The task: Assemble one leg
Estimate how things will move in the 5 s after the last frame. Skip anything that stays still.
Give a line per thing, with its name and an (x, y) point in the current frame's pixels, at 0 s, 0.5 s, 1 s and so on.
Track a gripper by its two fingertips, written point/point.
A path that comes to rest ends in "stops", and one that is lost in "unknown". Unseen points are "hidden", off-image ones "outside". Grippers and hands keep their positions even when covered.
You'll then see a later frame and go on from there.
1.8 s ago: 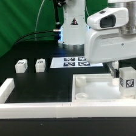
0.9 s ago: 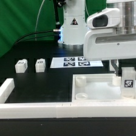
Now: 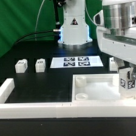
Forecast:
gripper: (125, 75)/(132, 78) (126, 75)/(131, 79) (120, 74)/outside (116, 76)/outside (114, 79)/outside (115, 79)/outside (121, 78)/(134, 77) (121, 78)/(134, 78) (123, 77)/(133, 79) (126, 76)/(131, 80) (126, 76)/(132, 81)

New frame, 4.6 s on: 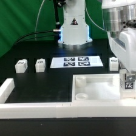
gripper: (127, 76)/(130, 80) (124, 75)/(134, 82) (118, 76)/outside (115, 78)/outside (113, 80)/outside (121, 79)/(133, 78) (121, 79)/(134, 78) (122, 78)/(133, 80) (125, 77)/(131, 81) (128, 77)/(130, 81) (124, 75)/(135, 83)

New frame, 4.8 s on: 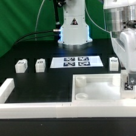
gripper: (127, 75)/(132, 83) (119, 76)/outside (116, 78)/outside (114, 80)/outside (122, 79)/(134, 79) (122, 79)/(135, 79) (122, 79)/(134, 80) (125, 77)/(133, 81) (129, 77)/(131, 81) (127, 76)/(134, 84) (120, 77)/outside

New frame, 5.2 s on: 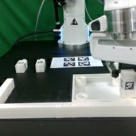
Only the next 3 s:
white table leg with tags: (128, 84) (128, 84) (128, 84) (125, 84) (122, 84) (119, 84) (115, 84)
white square tabletop: (105, 89) (105, 89) (105, 89) (102, 88) (100, 88) (98, 88) (94, 87)
gripper: (118, 78)/outside (115, 80)/outside (114, 81)/outside (120, 80)/outside (121, 80)/(134, 80) (111, 79)/(123, 82) (106, 79)/(125, 83)

